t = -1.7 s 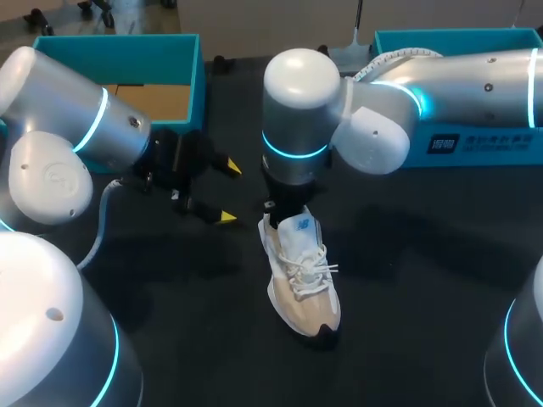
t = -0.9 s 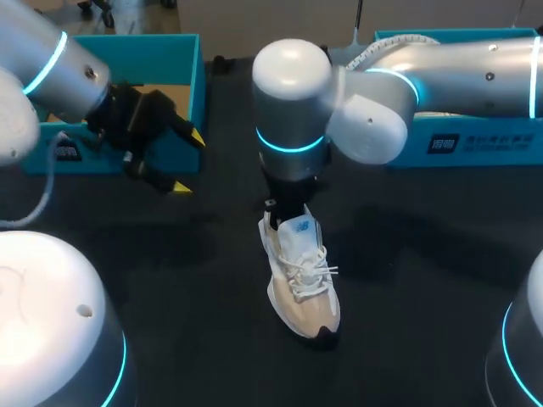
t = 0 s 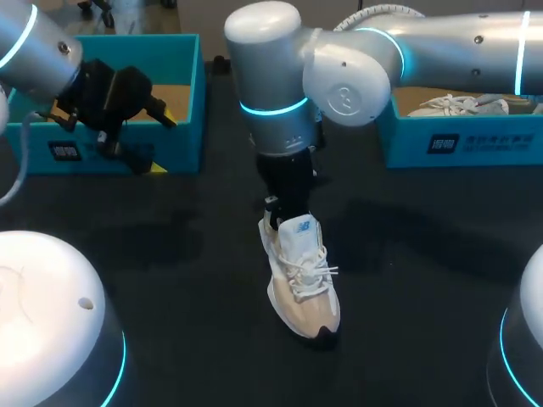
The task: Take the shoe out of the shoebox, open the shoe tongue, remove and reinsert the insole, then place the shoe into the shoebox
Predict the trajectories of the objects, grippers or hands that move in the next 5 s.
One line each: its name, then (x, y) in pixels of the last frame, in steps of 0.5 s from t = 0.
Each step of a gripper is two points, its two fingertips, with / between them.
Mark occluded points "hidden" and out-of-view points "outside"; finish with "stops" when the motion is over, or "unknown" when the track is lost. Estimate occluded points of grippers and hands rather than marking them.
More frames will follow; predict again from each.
robot's right gripper: (300, 237)/(300, 237) (293, 240)/(304, 235) (277, 244)/(317, 228) (277, 240)/(318, 224) (278, 242)/(326, 224) (296, 250)/(319, 242) (293, 242)/(306, 237) (297, 236)/(310, 230) (296, 233)/(309, 228) (288, 230)/(303, 218) (289, 236)/(311, 196)

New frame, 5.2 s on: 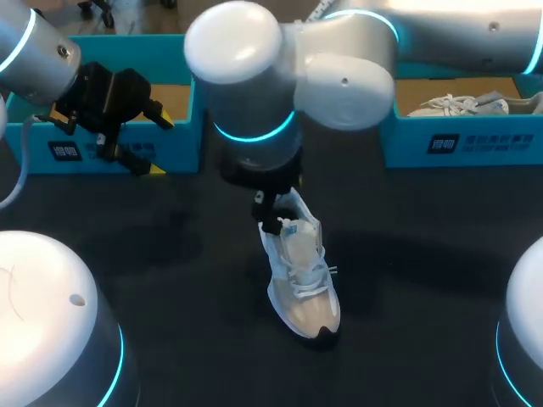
white and beige sneaker: (300, 268) (300, 268) (300, 268) (300, 268) (299, 266) (299, 265) (299, 259) (307, 236) (315, 213) (349, 179) (390, 142)
robot's right gripper: (280, 230)/(294, 188) (279, 215)/(277, 176) (285, 218)/(278, 183) (285, 215)/(280, 194) (290, 215)/(285, 192) (289, 207)/(288, 200) (294, 199)/(294, 192) (303, 161)/(303, 153) (303, 134)/(303, 125) (309, 131)/(309, 122) (354, 81)/(353, 73)

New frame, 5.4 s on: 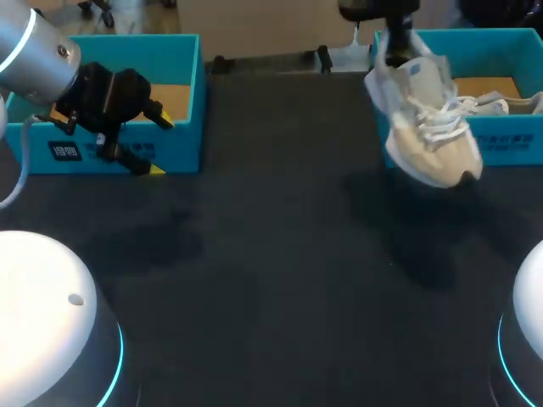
white and beige sneaker: (423, 113) (446, 96) (468, 79) (490, 63) (483, 52) (475, 42) (467, 30) (461, 19) (460, 12) (466, 24) (472, 37)
robot's right gripper: (403, 52)/(402, 45) (426, 37)/(425, 30) (434, 30)/(434, 23) (475, 14)/(475, 8) outside outside (524, 12)/(532, 9) (525, 9)/(533, 8) (527, 6)/(535, 6) (533, 25)/(541, 24) (541, 35)/outside

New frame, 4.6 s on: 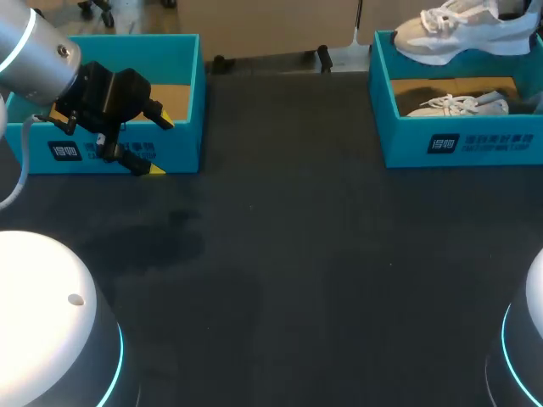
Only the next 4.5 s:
white and beige sneaker: (467, 27) (473, 40) (466, 53) (458, 63) (455, 70) (453, 77) stops
robot's left gripper: (169, 130)/(161, 172) (169, 130)/(161, 172) (169, 130)/(161, 172) (169, 130)/(161, 172) (169, 130)/(161, 172) (169, 130)/(161, 172) (169, 130)/(161, 172) (169, 130)/(161, 172) (169, 130)/(161, 172) (155, 118)/(161, 156)
robot's right gripper: (535, 28)/outside (539, 38)/outside (528, 49)/(536, 48) (516, 58)/(524, 58) (511, 66)/(518, 66) (507, 77)/(514, 77) (494, 75)/(525, 76) (493, 58)/(532, 60) (492, 46)/(535, 48) (495, 50)/(538, 52)

